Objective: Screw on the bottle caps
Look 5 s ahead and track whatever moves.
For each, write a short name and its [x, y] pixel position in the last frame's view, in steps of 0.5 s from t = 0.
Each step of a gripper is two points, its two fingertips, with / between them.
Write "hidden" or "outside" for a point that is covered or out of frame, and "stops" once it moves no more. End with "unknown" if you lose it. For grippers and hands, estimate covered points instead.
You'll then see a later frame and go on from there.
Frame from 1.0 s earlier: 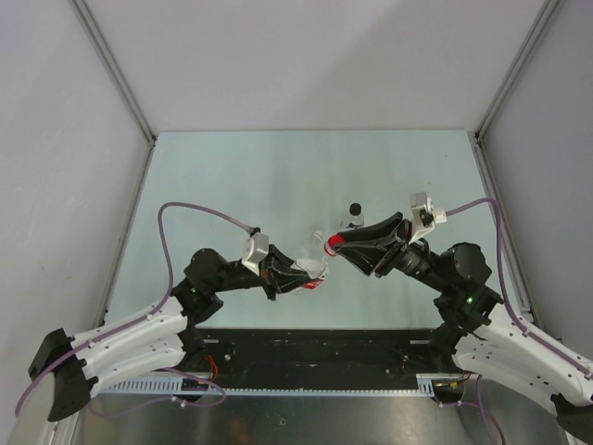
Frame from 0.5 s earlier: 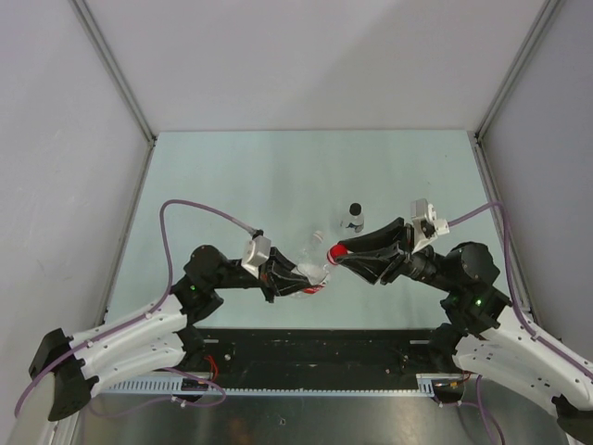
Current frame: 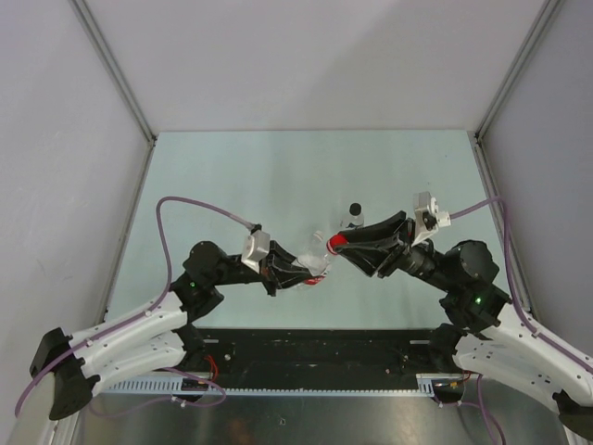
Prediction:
clear bottle with red label: [313, 265] [318, 255] [321, 248] [322, 241] [307, 254] [297, 279] [294, 289] [294, 285] [294, 279] [304, 267] [313, 255]
red bottle cap: [336, 244] [339, 233] [342, 225] [342, 218] [330, 236] [320, 273] [316, 287] [317, 283] [317, 275] [323, 252] [331, 236]
robot's left gripper: [321, 272]/[321, 273] [324, 261]/[325, 262] [326, 256]/[326, 257] [326, 247]/[326, 248] [313, 254]/[314, 255] [301, 287]/[300, 288] [298, 296]/[297, 297] [298, 296]/[297, 297] [298, 296]/[298, 297] [311, 273]/[312, 274] [318, 268]/[319, 269]
robot's right gripper: [333, 245]/[336, 235] [335, 228]/[342, 224] [338, 222]/[346, 223] [313, 246]/[340, 236] [342, 273]/[364, 245] [334, 312]/[337, 271] [321, 309]/[320, 276] [315, 306]/[314, 276] [313, 295]/[313, 281] [318, 240]/[325, 236] [331, 232]/[339, 235]

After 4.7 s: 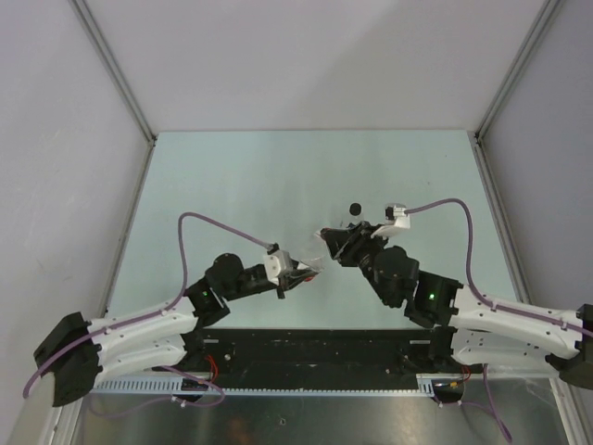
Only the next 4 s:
clear bottle with red label: [312, 258] [314, 253] [310, 268] [307, 288] [307, 296] [308, 286] [296, 250] [269, 225] [272, 243]
red bottle cap: [328, 235] [334, 237] [332, 254] [331, 282] [332, 293] [332, 276] [312, 230] [275, 199] [276, 217]
robot's left gripper: [318, 269]/[318, 270] [318, 264]/[319, 265] [315, 270]/[315, 271] [311, 302]/[311, 304] [312, 305]/[312, 306] [313, 290]/[313, 291] [309, 263]/[310, 264] [262, 236]/[267, 237] [248, 239]/[276, 242]
robot's right gripper: [325, 230]/[334, 231] [328, 231]/[350, 236] [339, 267]/[361, 233] [334, 305]/[336, 270] [330, 303]/[329, 285] [327, 276]/[330, 266] [326, 248]/[342, 239] [381, 233]/[413, 238] [391, 234]/[424, 241]

